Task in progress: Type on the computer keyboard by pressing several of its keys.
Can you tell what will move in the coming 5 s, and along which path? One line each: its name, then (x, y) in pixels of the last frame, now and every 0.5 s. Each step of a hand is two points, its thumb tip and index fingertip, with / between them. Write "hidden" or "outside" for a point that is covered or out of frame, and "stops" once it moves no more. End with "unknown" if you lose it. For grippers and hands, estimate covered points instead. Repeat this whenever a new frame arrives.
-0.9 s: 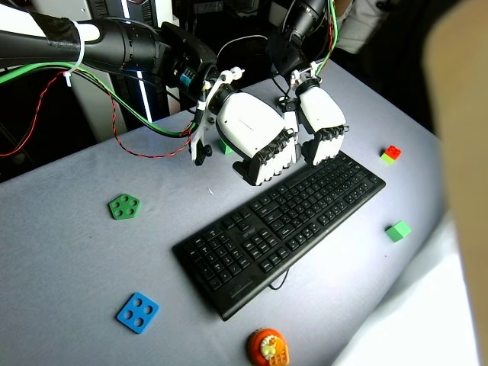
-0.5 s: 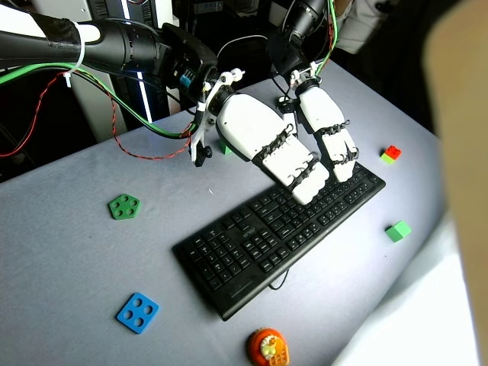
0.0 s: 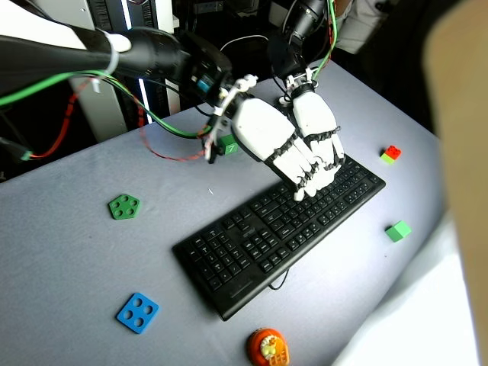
left white robot hand: (294, 162)/(326, 183) (292, 172)/(316, 195) (295, 178)/(314, 204) (295, 181)/(314, 206) (295, 181)/(316, 204) (294, 181)/(318, 202) (295, 175)/(321, 204) (291, 162)/(320, 197) (283, 149)/(315, 184) (282, 147)/(316, 181) (281, 146)/(315, 180)
right white robot hand: (287, 153)/(320, 184) (287, 156)/(321, 187) (288, 155)/(322, 186) (289, 155)/(321, 185) (290, 154)/(320, 185) (291, 154)/(319, 185) (296, 154)/(330, 184) (296, 154)/(333, 186) (289, 158)/(330, 194) (292, 160)/(334, 196) (294, 156)/(334, 194)

